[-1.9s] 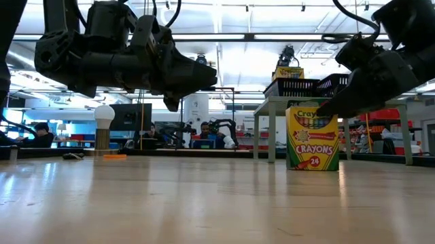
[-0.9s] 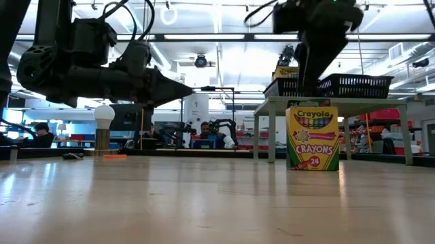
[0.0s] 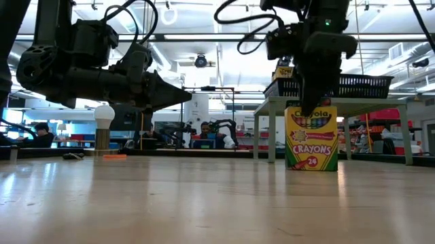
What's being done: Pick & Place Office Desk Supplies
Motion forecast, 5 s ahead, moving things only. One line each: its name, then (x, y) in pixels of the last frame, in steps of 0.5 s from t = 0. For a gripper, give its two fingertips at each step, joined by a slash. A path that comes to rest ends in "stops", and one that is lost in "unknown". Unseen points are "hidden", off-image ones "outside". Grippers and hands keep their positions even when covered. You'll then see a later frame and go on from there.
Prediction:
yellow Crayola crayon box: (311, 136) (306, 94) (294, 60) (291, 56) (296, 62) (294, 68) (292, 80) stops
robot's left gripper: (191, 97)/(191, 97) (191, 97)/(191, 97) (191, 97)/(191, 97) (191, 97)/(191, 97) (191, 97)/(191, 97) (191, 97)/(191, 97) (191, 97)/(191, 97) (191, 98)/(191, 98) (191, 100)/(191, 100) (205, 82)/(205, 82) (193, 89)/(193, 89)
robot's right gripper: (305, 116)/(303, 116) (307, 109)/(306, 110) (285, 34)/(284, 35) (293, 48)/(291, 48) (296, 52)/(294, 53) (294, 58)/(291, 58) (295, 59)/(290, 58) (290, 40)/(289, 40) (291, 48)/(291, 48) (281, 53)/(281, 53) (286, 64)/(286, 65)

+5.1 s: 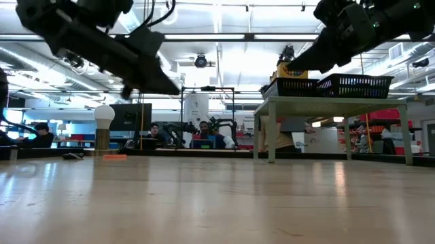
coiled orange cable: (115, 157) (115, 157) (115, 157) (115, 157) (115, 157) (115, 157) (115, 157) (115, 157) (117, 156) (121, 155) (166, 130)
robot's left gripper: (181, 92)/(181, 91) (124, 128)/(127, 127) (119, 144)/(126, 144) (115, 159)/(120, 160) (118, 160)/(119, 160) (113, 154)/(117, 155) (114, 159)/(115, 159) (101, 154)/(103, 155) (112, 156)/(114, 157) (116, 153)/(116, 154) (162, 121)/(162, 121)

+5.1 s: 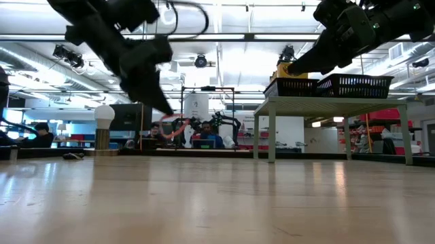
coiled orange cable: (173, 126) (206, 110) (221, 105) (233, 95) (257, 81) (284, 66) (311, 52) hidden hidden hidden hidden
robot's left gripper: (170, 115)/(170, 115) (209, 95)/(209, 94) (223, 88)/(223, 87) (235, 73)/(235, 72) (225, 88)/(225, 82) (202, 94)/(202, 90) (171, 86)/(172, 84) stops
robot's right gripper: (288, 70)/(288, 70) (285, 63)/(285, 64) (262, 72)/(258, 75) (234, 85)/(233, 83) (235, 82)/(235, 82) (245, 93)/(245, 93) (296, 66)/(295, 66) (339, 47)/(340, 47) (333, 86)/(333, 86) (330, 90)/(338, 85) (323, 80)/(339, 80)

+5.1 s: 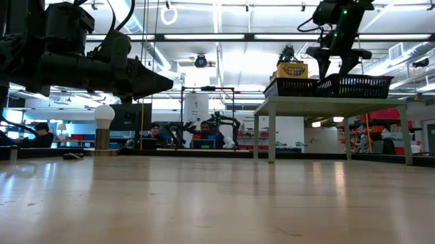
coiled black cable: (73, 157) (73, 157) (73, 157) (73, 157) (73, 157) (73, 157) (81, 156) (101, 154) (180, 111) (224, 80) (241, 86)
robot's left gripper: (172, 86)/(173, 84) (172, 85)/(173, 82) (181, 76)/(182, 73) (156, 91)/(156, 90) (101, 110)/(103, 109) (72, 140)/(84, 143) (79, 153)/(88, 156) (98, 155)/(98, 155) (191, 96)/(191, 96) (232, 72)/(232, 72) (242, 71)/(242, 70)
robot's right gripper: (321, 81)/(338, 81) (315, 80)/(332, 84) (327, 38)/(327, 39) (322, 27)/(322, 28) (324, 29)/(324, 29) (324, 28)/(324, 28) (325, 28)/(324, 28) (325, 28)/(324, 28) (322, 33)/(322, 34) (281, 64)/(278, 69) (251, 72)/(246, 73)

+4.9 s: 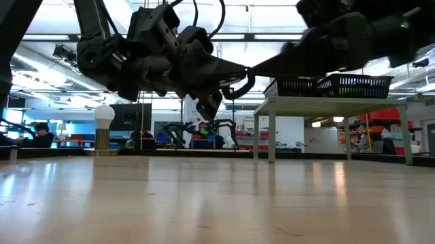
coiled black cable: (239, 84) (250, 93) (261, 102) (295, 92) (329, 83) (357, 75) hidden hidden hidden hidden hidden
robot's left gripper: (242, 72)/(242, 70) (242, 70)/(242, 69) (221, 99)/(220, 91) (179, 111)/(178, 106) (176, 109)/(176, 103) (176, 111)/(177, 106) (175, 117)/(176, 116) (178, 110)/(179, 110) stops
robot's right gripper: (259, 69)/(253, 71) (246, 84)/(241, 84) (267, 99)/(266, 98) (351, 44)/(351, 44) (349, 57)/(350, 57) (358, 72)/(361, 70) (344, 58)/(350, 58) (397, 68)/(397, 68) outside outside outside

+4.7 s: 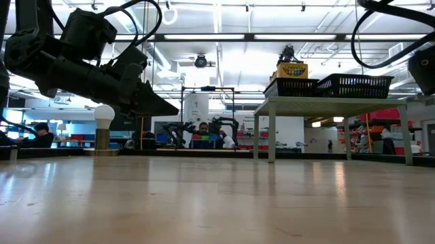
thin red cable: hidden hidden (402, 66) (349, 19) hidden (332, 52) hidden hidden hidden hidden hidden
robot's left gripper: (177, 112)/(177, 112) (177, 112)/(178, 112) (176, 117)/(176, 117) (174, 121)/(174, 121) (174, 121)/(174, 121) (175, 118)/(175, 117) (174, 118)/(175, 117) (168, 96)/(168, 96) (147, 64)/(147, 64) (135, 65)/(135, 65) (131, 65)/(131, 65)
robot's right gripper: outside outside (390, 47)/(390, 47) outside outside (330, 52)/(330, 52) (331, 79)/(333, 78) (320, 59)/(327, 58) (295, 43)/(295, 43) (310, 50)/(310, 50) (338, 55)/(338, 55)

